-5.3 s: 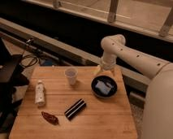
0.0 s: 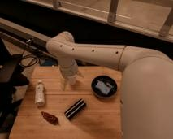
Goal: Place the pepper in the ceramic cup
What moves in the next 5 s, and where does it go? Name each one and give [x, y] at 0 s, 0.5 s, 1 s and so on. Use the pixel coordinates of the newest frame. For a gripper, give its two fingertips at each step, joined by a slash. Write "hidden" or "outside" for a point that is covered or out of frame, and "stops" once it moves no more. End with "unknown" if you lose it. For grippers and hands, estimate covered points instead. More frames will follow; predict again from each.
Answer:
robot's right gripper: [66, 91]/[83, 79] [64, 92]/[81, 80] [61, 94]/[78, 81] [59, 96]/[76, 83] [47, 96]/[64, 84] [43, 106]/[60, 92] [41, 112]/[58, 98] [39, 116]/[56, 101] [37, 119]/[54, 103] [35, 121]/[53, 106] [34, 123]/[52, 108]

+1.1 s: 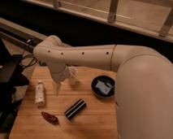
robot's right gripper: [60, 95]/[77, 82] [58, 95]/[75, 82] [45, 97]/[62, 84] [42, 108]/[60, 94] [41, 113]/[58, 98] [38, 116]/[56, 101] [36, 119]/[54, 104] [34, 122]/[52, 106] [34, 124]/[51, 108] [33, 125]/[51, 110] [33, 127]/[51, 111]

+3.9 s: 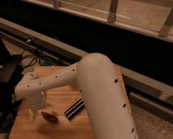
dark red dried pepper: [50, 118] [50, 117] [49, 116] [48, 114] [48, 113] [47, 112] [47, 110] [46, 109] [45, 108] [45, 106] [44, 105]
robot's right gripper: [34, 123]/[52, 108] [33, 125]/[51, 110] [33, 127]/[51, 111] [32, 128]/[50, 112] [38, 127]/[55, 113] [39, 127]/[56, 114] [41, 126]/[54, 115] [40, 126]/[53, 115] [44, 119]/[49, 115] [43, 112]/[47, 109] [39, 107]/[44, 103]

